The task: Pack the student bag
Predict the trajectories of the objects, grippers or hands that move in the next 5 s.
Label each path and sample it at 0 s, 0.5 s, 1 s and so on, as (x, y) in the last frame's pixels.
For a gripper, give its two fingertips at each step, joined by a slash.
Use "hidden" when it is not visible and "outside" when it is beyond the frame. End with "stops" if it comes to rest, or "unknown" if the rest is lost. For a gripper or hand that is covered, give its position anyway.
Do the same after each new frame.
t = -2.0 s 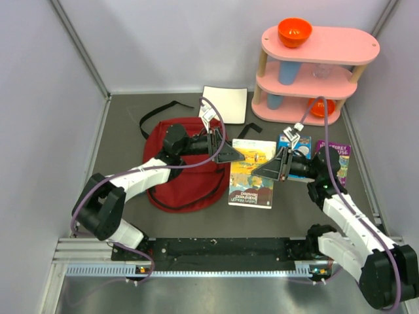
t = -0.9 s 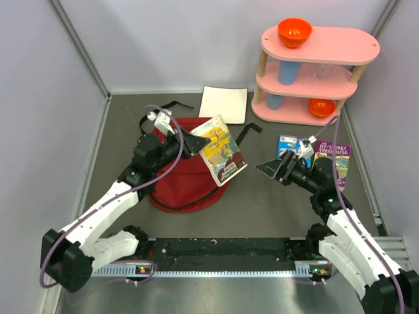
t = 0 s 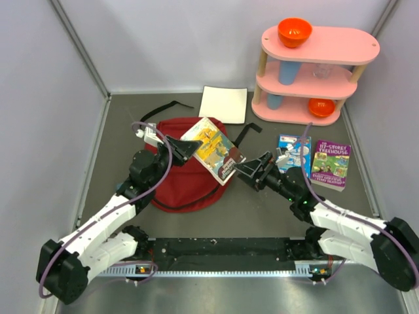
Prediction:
yellow paperback book: (213, 151) (215, 150) (219, 151) (251, 160) (265, 169) (265, 173) (264, 173) (269, 171) (284, 163) (269, 174) (246, 186)
red backpack: (188, 164) (188, 164) (188, 164) (188, 164) (188, 164) (188, 164) (188, 164) (193, 168) (206, 177) (209, 177) (209, 175)
left gripper: (203, 142)/(200, 146) (204, 141)/(201, 145) (207, 143)/(201, 150) (203, 166)/(196, 175) (209, 177)/(199, 196) (210, 180)/(200, 201) (202, 190)/(197, 199) (205, 184)/(202, 188) (219, 161)/(216, 165) (223, 149)/(221, 152) (225, 144)/(222, 148)
right gripper: (234, 166)/(239, 176) (228, 162)/(233, 169) (227, 162)/(231, 167) (255, 170)/(258, 174) (266, 178)/(269, 182) (266, 181)/(269, 185) (266, 181)/(269, 185) (270, 180)/(273, 184) (286, 174)/(289, 179) (273, 183)/(277, 187) (251, 191)/(255, 194)

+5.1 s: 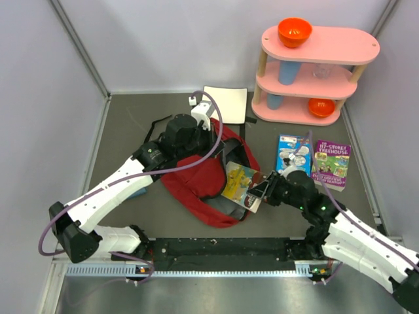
yellow paperback book: (244, 187) (235, 168) (227, 163) hidden hidden (211, 165) (211, 165) (211, 164) hidden hidden hidden
left gripper: (225, 144)/(223, 148) (228, 143)/(226, 147) (231, 140)/(229, 144) (232, 136)/(230, 140) (227, 137)/(224, 141) (219, 138)/(217, 142) (216, 138)/(213, 142) (217, 139)/(214, 143) (222, 142)/(219, 146) stops
right gripper: (247, 191)/(251, 194) (236, 173)/(240, 177) (229, 167)/(233, 171) (220, 157)/(224, 162) (217, 154)/(220, 158) (221, 155)/(224, 167) (223, 161)/(226, 174) (223, 172)/(226, 176) (217, 161)/(220, 166) (219, 151)/(221, 160) (229, 158)/(231, 167)

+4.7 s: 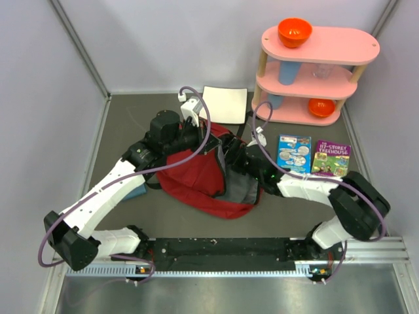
blue paperback book: (293, 158) (293, 158) (293, 158) (293, 158) (293, 158) (293, 158) (293, 158) (293, 158) (290, 156) (287, 155) (285, 154)
left gripper: (221, 141)/(219, 145) (222, 143)/(219, 147) (222, 145)/(219, 149) (222, 144)/(219, 148) (242, 138)/(232, 144) (264, 140)/(249, 145) (273, 147)/(257, 151) (280, 154)/(265, 156) (282, 160)/(267, 163) (282, 165)/(269, 168) (280, 166)/(270, 168)
right gripper: (223, 148)/(225, 159) (233, 166)/(236, 174) (244, 184)/(247, 188) (241, 194)/(244, 197) (271, 173)/(279, 178) (293, 157)/(304, 164) (293, 154)/(305, 161) (294, 151)/(305, 159) (292, 153)/(303, 161) (292, 155)/(302, 162) (295, 156)/(302, 163)

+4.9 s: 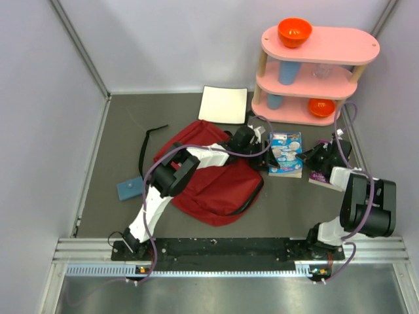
blue paperback book: (285, 154) (280, 153) (274, 151) (265, 149) (242, 146) (217, 140) (202, 142) (197, 154) (196, 163) (200, 161) (205, 162)
left gripper: (280, 167)/(270, 169) (274, 157)/(266, 160) (268, 147)/(262, 150) (260, 139)/(256, 143) (240, 136)/(236, 140) (217, 131)/(213, 136) (201, 134)/(197, 138) (196, 146)/(192, 151) (194, 155)/(190, 160) (197, 153)/(193, 158) (203, 154)/(199, 158)
right gripper: (295, 156)/(302, 163) (291, 154)/(297, 160) (286, 152)/(291, 157) (281, 151)/(286, 155) (277, 153)/(284, 159) (272, 166)/(280, 174) (273, 160)/(281, 167) (259, 162)/(267, 169) (238, 171)/(245, 179) (221, 174)/(227, 184) (217, 173)/(223, 181)

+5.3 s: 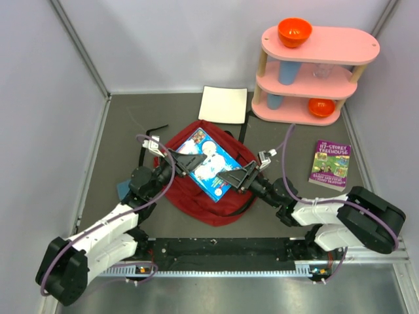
blue paperback book: (208, 164) (212, 167) (241, 160) (264, 164) (286, 168) (302, 171) (303, 171) (303, 171) (303, 170) (278, 170) (258, 174)
left gripper: (207, 156)/(203, 160) (210, 159)/(206, 163) (210, 152)/(200, 162) (234, 166)/(220, 178) (259, 180)/(241, 194) (276, 190)/(255, 206) (271, 189)/(252, 203) (258, 192)/(251, 198) (238, 176)/(234, 179) (221, 162)/(218, 165) (219, 160)/(215, 163)
right gripper: (217, 175)/(221, 179) (221, 178)/(225, 182) (247, 172)/(252, 176) (267, 175)/(271, 180) (287, 179)/(290, 184) (301, 181)/(303, 187) (301, 181)/(303, 187) (301, 181)/(304, 187) (302, 180)/(304, 186) (281, 179)/(285, 184) (264, 181)/(268, 185)

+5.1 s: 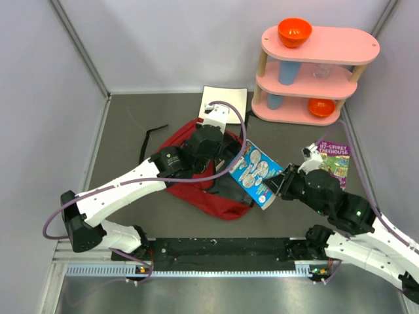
red backpack: (209, 170) (208, 170) (207, 171) (206, 171) (204, 171) (204, 171) (204, 171) (203, 170) (201, 168) stops
blue paperback book: (256, 174) (242, 179) (231, 175) hidden hidden (202, 160) (203, 161) (203, 160) hidden hidden hidden
left gripper: (219, 160)/(215, 163) (213, 160)/(210, 164) (215, 162)/(211, 165) (215, 163)/(211, 166) (214, 164)/(211, 167) (212, 164)/(208, 167) (211, 164)/(208, 167) (210, 164)/(207, 167) stops
right gripper: (263, 181)/(266, 185) (248, 185)/(252, 189) (234, 179)/(238, 183) (218, 165)/(222, 169) (209, 153)/(212, 158) (213, 155)/(215, 167) (216, 160)/(214, 176) (213, 170)/(215, 176) (209, 163)/(212, 168) (211, 159)/(215, 164) (220, 158)/(226, 164)

